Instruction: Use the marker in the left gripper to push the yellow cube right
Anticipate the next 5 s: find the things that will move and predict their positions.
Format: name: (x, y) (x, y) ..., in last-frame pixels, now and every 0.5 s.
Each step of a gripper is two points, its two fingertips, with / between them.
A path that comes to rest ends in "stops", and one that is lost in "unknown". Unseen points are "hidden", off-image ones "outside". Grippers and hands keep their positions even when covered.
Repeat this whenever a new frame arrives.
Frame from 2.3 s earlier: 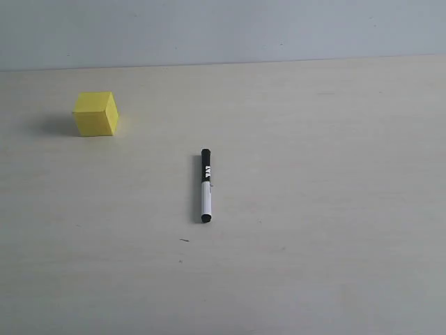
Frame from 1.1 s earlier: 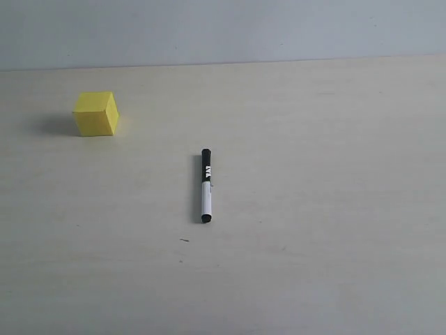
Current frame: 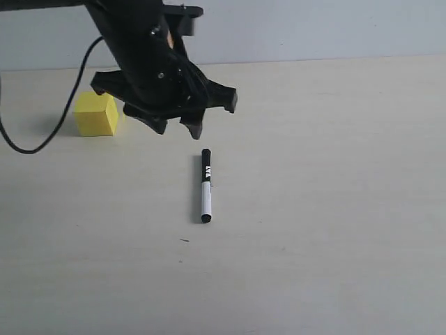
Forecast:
black and white marker: (206, 186) (206, 186) (206, 186) (206, 186) (207, 179) (135, 106) (43, 69) (20, 80) (29, 90) (33, 102) (28, 118)
robot's left gripper: (161, 128)/(197, 134) (180, 173)/(218, 176) (192, 190)/(228, 190) (192, 196)/(227, 197) (203, 198)/(216, 199) (158, 110)/(164, 122) (34, 52)/(33, 64) (3, 84)/(2, 93) (20, 85)/(20, 94) (8, 97)/(5, 106) (14, 115)/(10, 123)

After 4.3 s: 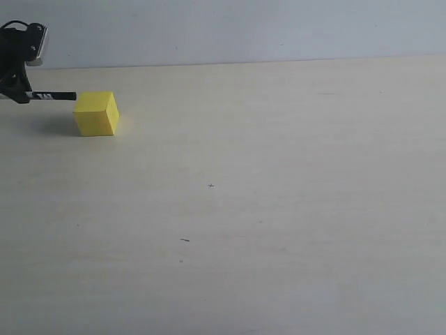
yellow cube: (96, 114) (96, 114) (99, 114) (110, 114) (122, 114) (142, 114) (160, 115) (170, 114) (193, 113) (213, 113) (213, 113)
black and white marker: (35, 96) (30, 112) (28, 124) (37, 120) (45, 117) (72, 115) (94, 117) (95, 118) (132, 113) (153, 107) (126, 109)
robot's left gripper: (26, 93)/(23, 102) (1, 107)/outside (15, 122)/(11, 130) (31, 115)/(28, 123) (56, 111)/(53, 119) (68, 112)/(65, 120) (80, 115)/(77, 122) (98, 117)/(95, 125) (100, 116)/(98, 124) (147, 106)/(145, 115) (117, 109)/(116, 117)

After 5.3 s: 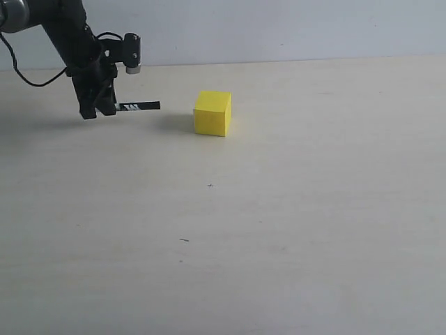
yellow cube: (213, 113) (213, 113) (213, 113) (228, 114) (231, 114) (249, 111) (252, 111) (252, 111) (252, 111) (266, 110) (269, 110)
black and white marker: (121, 107) (125, 111) (155, 108) (158, 114) (169, 114) (173, 109) (183, 111) (174, 111) (186, 113) (189, 110) (207, 109)
robot's left gripper: (112, 107)/(111, 115) (114, 109)/(111, 117) (146, 107)/(143, 115) (157, 114)/(156, 122) (159, 115)/(159, 124) (178, 106)/(179, 114) (173, 116)/(173, 124) (164, 111)/(165, 119) (172, 113)/(173, 121) (190, 111)/(191, 119) (189, 110)/(191, 119)

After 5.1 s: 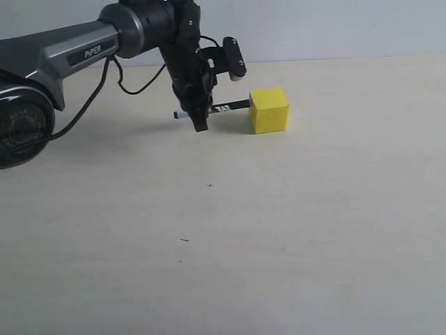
yellow cube: (269, 110) (280, 109) (282, 109) (282, 109) (282, 109) (281, 108) (281, 107) (281, 107) (281, 107) (284, 108) (296, 110)
black and white marker: (212, 109) (211, 108) (212, 110) (216, 113) (224, 115) (228, 116) (220, 107) (213, 87) (221, 97) (225, 99) (222, 107)
robot's left gripper: (202, 109)/(204, 117) (205, 107)/(207, 116) (200, 111)/(203, 120) (198, 110)/(199, 118) (199, 110)/(200, 118) (217, 114)/(217, 124) (217, 115)/(216, 124) (199, 100)/(199, 109) (212, 98)/(212, 107) (224, 101)/(225, 110) (201, 106)/(201, 115)

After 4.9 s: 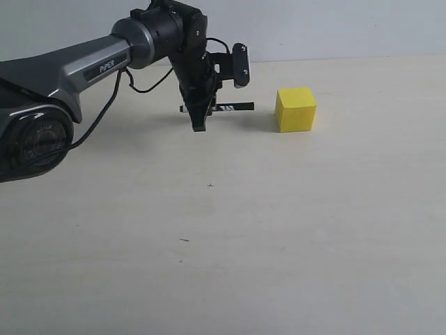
black and white marker: (217, 107) (244, 107) (232, 111) (216, 106) (219, 86) (225, 77) (231, 88) (236, 90) (240, 91) (211, 111) (209, 153)
robot's left gripper: (209, 105)/(209, 114) (231, 103)/(231, 113) (223, 108)/(222, 117) (204, 103)/(205, 112) (211, 85)/(214, 94) (203, 85)/(207, 95) (235, 92)/(238, 105) (227, 62)/(228, 75) (228, 90)/(231, 102) (184, 90)/(195, 96) (210, 176)/(224, 179)

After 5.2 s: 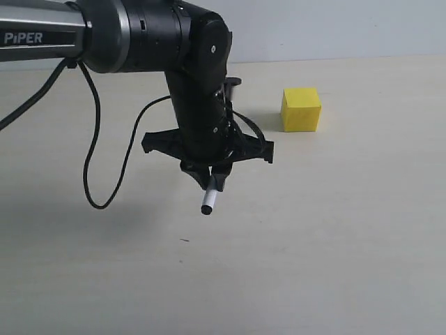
black and white marker: (217, 174) (214, 175) (211, 175) (208, 182) stops
robot's left gripper: (207, 187)/(221, 189) (199, 187)/(212, 187) (206, 183)/(219, 182) (203, 194)/(215, 194) (197, 196)/(218, 196) (194, 194)/(222, 193) (216, 54)/(217, 55) outside (55, 64)/(56, 64) outside outside

